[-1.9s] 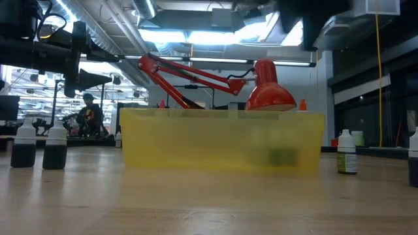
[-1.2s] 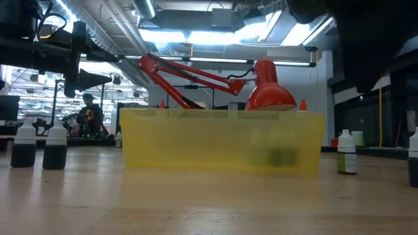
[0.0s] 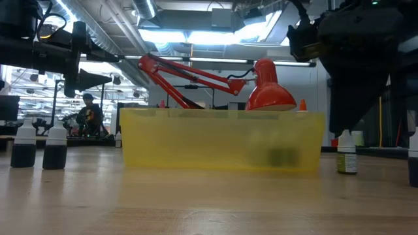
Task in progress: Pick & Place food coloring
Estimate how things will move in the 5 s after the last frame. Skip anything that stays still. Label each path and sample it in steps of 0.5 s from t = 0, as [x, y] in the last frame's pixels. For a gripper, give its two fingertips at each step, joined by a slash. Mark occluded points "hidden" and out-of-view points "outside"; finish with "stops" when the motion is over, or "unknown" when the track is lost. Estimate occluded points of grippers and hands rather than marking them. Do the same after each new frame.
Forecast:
small yellow-labeled food coloring bottle: [347, 153] [347, 153] [350, 152] [353, 151] [351, 118] [315, 71] [254, 84] [240, 123] [237, 144] [237, 148] [237, 148]
robot's right gripper: [329, 133]/[337, 136] [332, 138]/[341, 141] [332, 143]/[341, 145] [338, 145]/[341, 145] [346, 110]/[348, 112] [301, 42]/[302, 47] [248, 75]/[250, 78] [229, 108]/[231, 109] [229, 134]/[232, 135] [232, 133]/[237, 134] [245, 79]/[252, 85]

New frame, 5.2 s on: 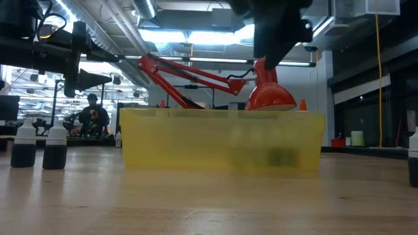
small dark food coloring bottle: [416, 159] [416, 159] [416, 159] [416, 159] [416, 159] [369, 126] [322, 94] [281, 76] [259, 118] [246, 145] [247, 148]
robot's right gripper: [259, 54]/[270, 67] [357, 51]/[372, 74] [410, 113]/outside [412, 173]/outside outside outside [368, 62]/[366, 68] [274, 85]/[276, 88] [251, 125]/[254, 125] [245, 150]/[248, 150] [236, 144]/[242, 144]

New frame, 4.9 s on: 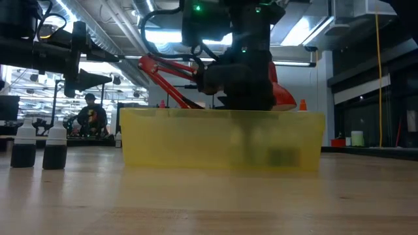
small red-labeled food coloring bottle: hidden hidden hidden hidden hidden hidden hidden hidden [370, 74] [307, 86] [245, 98]
robot's right gripper: [238, 148]/[244, 147] [237, 126]/[244, 127] [262, 78]/[268, 85] [363, 13]/[369, 45] outside outside outside outside [363, 64]/[360, 70] [264, 47]/[267, 52] [221, 78]/[224, 80]

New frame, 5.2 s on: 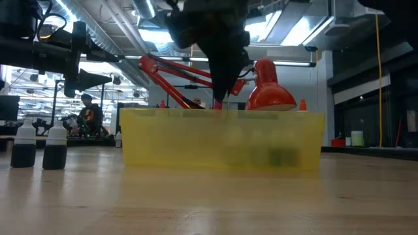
small red-labeled food coloring bottle: [219, 103] [219, 124] [218, 144] [218, 148] stops
robot's right gripper: [218, 98]/[221, 99] [211, 133]/[214, 133] [211, 144]/[216, 142] [203, 114]/[213, 116] [206, 61]/[214, 69] [226, 30]/[233, 34] [249, 51]/[257, 52] [261, 63]/[269, 63] [275, 83]/[283, 82] [280, 99]/[291, 99] [283, 100]/[294, 100]

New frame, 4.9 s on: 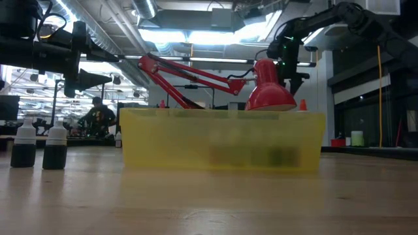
tall purple-capped food coloring bottle: hidden hidden hidden hidden hidden hidden hidden hidden [255, 72] [246, 43] [239, 33]
robot's right gripper: [283, 100]/[294, 99] [270, 98]/[283, 100] [255, 103]/[269, 108] [252, 120]/[266, 124] [255, 129]/[269, 134] [258, 131]/[266, 133] [254, 121]/[261, 124] [254, 98]/[261, 101] [254, 70]/[261, 74] [248, 30]/[253, 36] [242, 13]/[246, 21]

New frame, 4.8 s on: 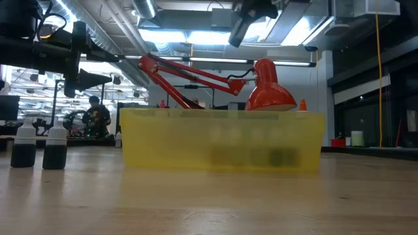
tall purple-capped food coloring bottle: [240, 30] [239, 37] [242, 53] [256, 98] [262, 128] [265, 129] stops
robot's right gripper: [244, 17]/[249, 24] [241, 11]/[244, 21] [245, 32]/[247, 43] [259, 83]/[260, 91] [272, 111]/[272, 116] [267, 112]/[268, 117] [267, 118]/[267, 123] [253, 98]/[255, 105] [254, 75]/[262, 81] [263, 64]/[279, 70] [286, 68]/[301, 73]

